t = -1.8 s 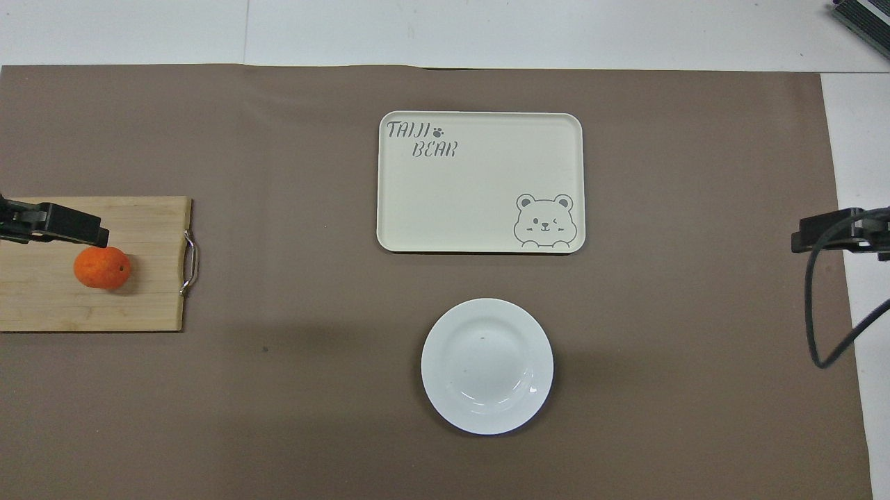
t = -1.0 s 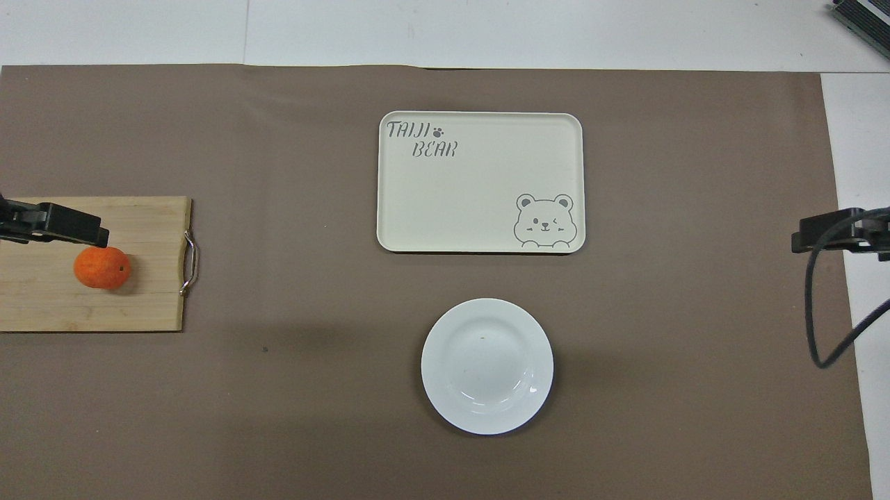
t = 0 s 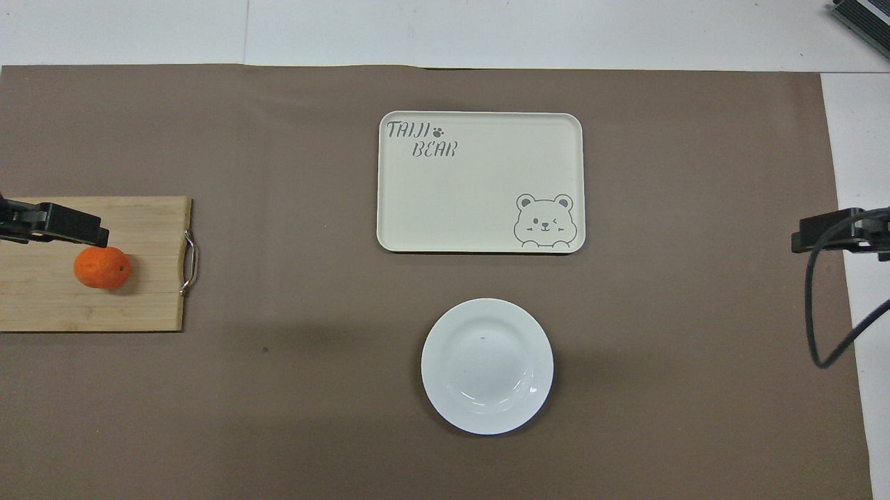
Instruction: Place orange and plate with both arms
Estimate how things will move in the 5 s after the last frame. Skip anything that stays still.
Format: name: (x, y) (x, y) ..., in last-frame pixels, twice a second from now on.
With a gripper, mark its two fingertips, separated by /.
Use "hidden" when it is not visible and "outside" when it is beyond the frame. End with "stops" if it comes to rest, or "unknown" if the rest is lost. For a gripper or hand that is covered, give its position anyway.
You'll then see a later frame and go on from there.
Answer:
orange: (103, 267) (103, 267) (103, 267) (103, 267) (103, 267) (103, 266) (100, 249) (101, 231) (202, 231) (328, 271) (438, 344)
robot's left gripper: (99, 237)/(25, 234) (63, 229)/outside (34, 237)/outside (82, 254)/(25, 245) (117, 269)/(67, 263) (125, 270)/(87, 265) (123, 248)/(83, 247) (122, 225)/(76, 231) (228, 217)/(180, 228) (358, 256)/(312, 268) (466, 329)/(420, 337)

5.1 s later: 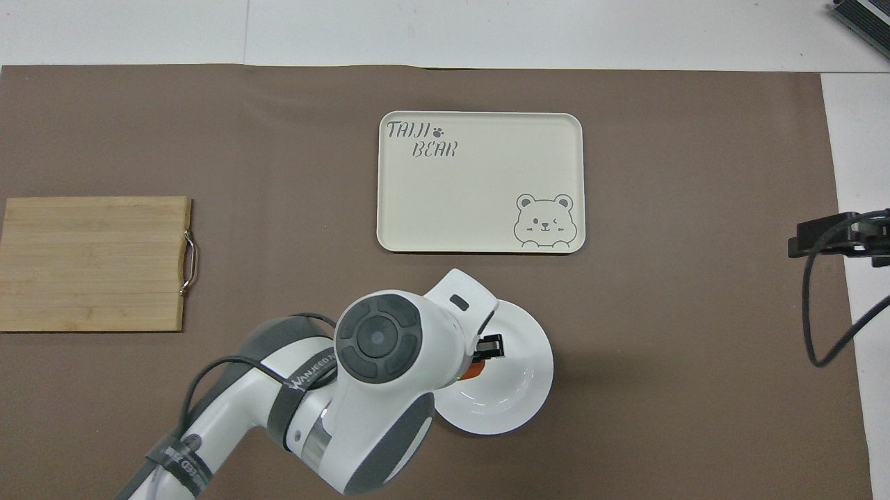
orange: (462, 361) hidden (498, 385) (500, 390) (501, 390) (501, 390) (496, 386) (478, 351) (467, 296) (474, 204) (472, 162)
white round plate: (487, 365) (487, 365) (487, 365) (487, 365) (487, 365) (487, 365) (483, 364) (481, 359) (479, 326) (474, 237) (468, 193)
robot's left gripper: (483, 348)/(438, 353) (514, 383)/(473, 387) (514, 364)/(463, 371) (420, 273)/(366, 285) (278, 194)/(224, 206) (159, 200)/(94, 205) (124, 221)/(51, 223) (113, 228)/(38, 230) stops
robot's right gripper: (873, 256)/(794, 247) (800, 267)/(737, 262) (707, 278)/(660, 268) (635, 314)/(602, 306) (588, 348)/(565, 344) (552, 357)/(528, 352) (536, 358)/(525, 355) (529, 352)/(528, 352) (528, 321)/(526, 320) (524, 237)/(522, 237) (522, 182)/(521, 181)

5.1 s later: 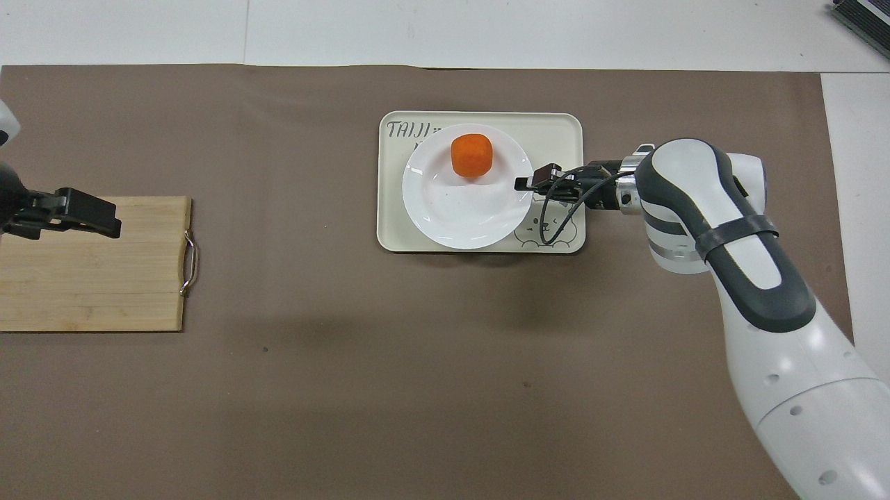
orange: (471, 156) (473, 164) (485, 169) stops
white round plate: (467, 186) (470, 194) (481, 198) stops
robot's right gripper: (518, 186)/(517, 185) (519, 193)/(517, 192) (533, 196)/(529, 193) (562, 189)/(533, 181) (635, 176)/(593, 170) (704, 198)/(655, 188) (812, 225)/(751, 215) (860, 242)/(788, 234) (879, 231)/(799, 227) (881, 239)/(801, 235) outside/(814, 242)

